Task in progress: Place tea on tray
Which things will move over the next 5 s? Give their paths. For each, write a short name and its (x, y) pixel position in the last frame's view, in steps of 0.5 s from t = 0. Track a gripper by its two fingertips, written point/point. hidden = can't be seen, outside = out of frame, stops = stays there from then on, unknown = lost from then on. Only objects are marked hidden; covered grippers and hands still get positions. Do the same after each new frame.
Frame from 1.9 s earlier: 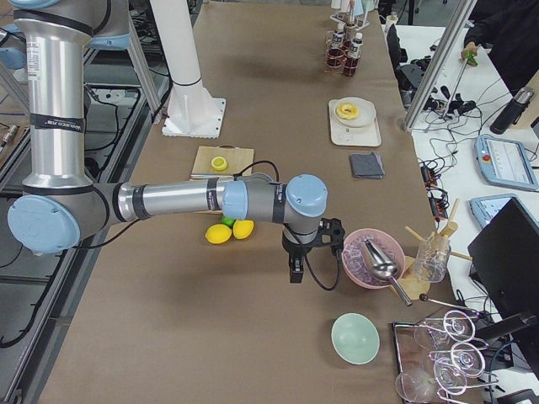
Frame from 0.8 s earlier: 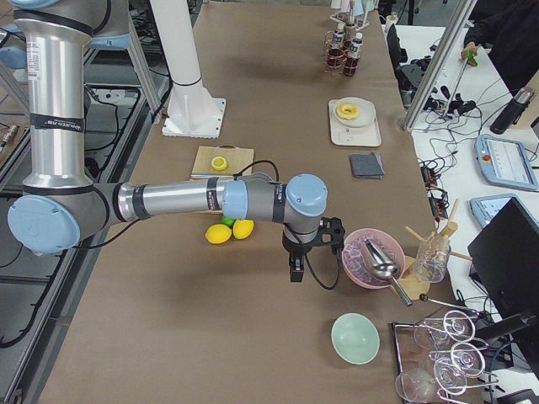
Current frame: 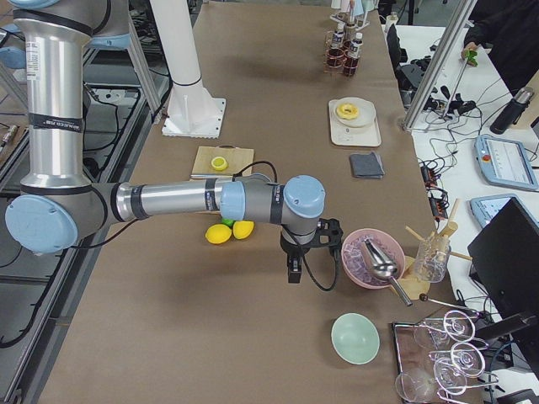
robot's left gripper: outside outside outside outside outside outside outside/(316, 0) (318, 3)/(313, 9) (318, 16)/(316, 22) (328, 18)/(328, 26) (332, 21)/(331, 30)

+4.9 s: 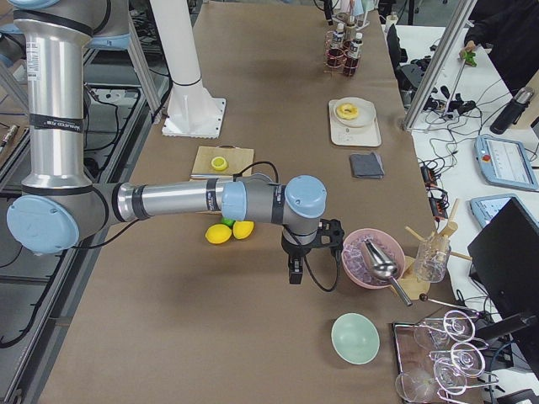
tea bottle with white cap: (336, 47) (336, 47) (336, 47) (336, 47) (337, 41) (338, 36) (336, 24) (334, 12) (322, 26) (308, 44) (299, 62)
robot's left gripper: (332, 20)/(330, 30) (335, 24)/(334, 34) (339, 26)/(338, 35) (340, 26)/(338, 34) (340, 30)/(339, 33) (344, 22)/(344, 25) (345, 5)/(345, 8) outside (324, 1)/(325, 3) (308, 21)/(309, 24) (304, 37)/(305, 40)
robot's right gripper: (293, 249)/(293, 279) (293, 249)/(293, 278) (293, 249)/(294, 279) (294, 248)/(295, 278) (295, 248)/(296, 277) (295, 248)/(296, 278) (295, 250)/(295, 280) (294, 252)/(294, 282) (295, 258)/(295, 288) (299, 262)/(300, 292) (300, 260)/(301, 290)

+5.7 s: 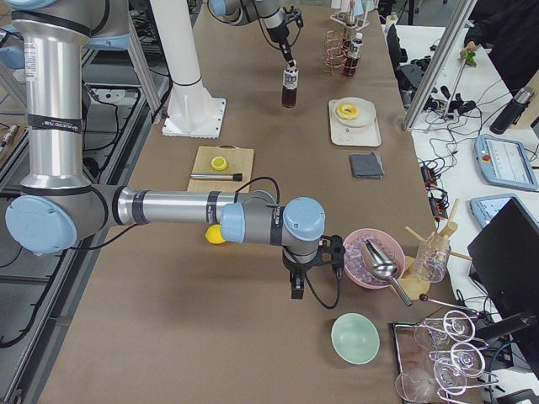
tea bottle with white cap: (290, 86) (290, 94) (290, 102) stops
robot's left gripper: (290, 63)/(291, 68) (291, 76)/(292, 80) (290, 82)/(290, 86) (290, 82)/(290, 87) (289, 72)/(290, 84) (297, 61)/(296, 71) (312, 49)/(310, 61) (312, 27)/(309, 38) outside/(311, 5) outside outside
robot's right gripper: (296, 261)/(296, 292) (293, 261)/(293, 291) (292, 261)/(292, 292) (293, 261)/(293, 292) (295, 260)/(295, 291) (299, 257)/(300, 288) (310, 243)/(310, 273) (313, 200)/(314, 228) (315, 146)/(314, 170) (308, 105)/(307, 124) (292, 85)/(290, 100)

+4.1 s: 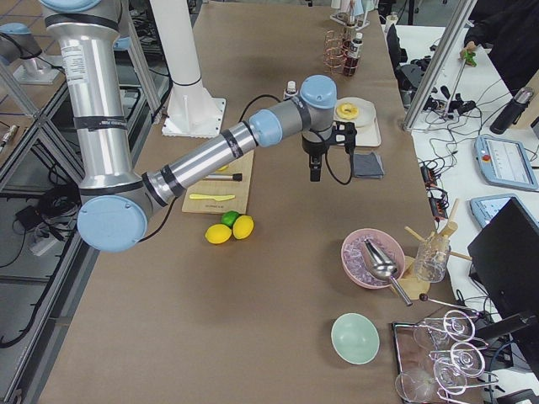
tea bottle with white cap: (290, 104) (290, 104) (290, 104) (290, 104) (290, 104) (290, 104) (290, 104) (290, 104) (293, 102) (298, 100) (319, 105)
robot's left gripper: outside/(312, 0) outside outside stops
robot's right gripper: (314, 136)/(313, 158) (304, 97)/(303, 114) (291, 82)/(289, 97) (287, 77)/(286, 91) (288, 77)/(287, 90) (291, 79)/(290, 91) (292, 83)/(291, 91) (292, 83)/(291, 91) (292, 85)/(291, 90) (297, 82)/(296, 87) (315, 70)/(314, 75)

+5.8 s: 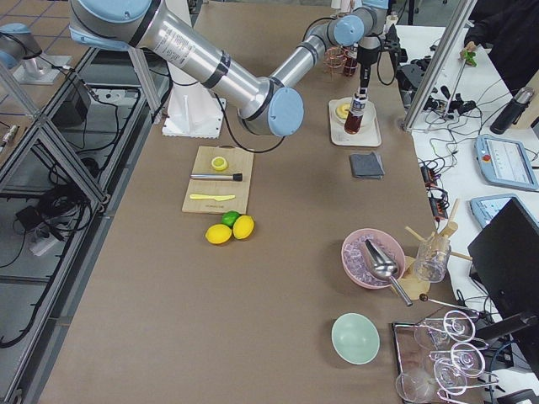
robot's right gripper: (361, 89)/(361, 94) (368, 95)/(368, 100) (365, 99)/(365, 103) (363, 101)/(364, 105) (361, 86)/(363, 99) (341, 71)/(341, 83) (322, 129)/(325, 140) (323, 201)/(331, 219) (313, 241)/(319, 269) (305, 256)/(310, 286) (305, 256)/(310, 287)

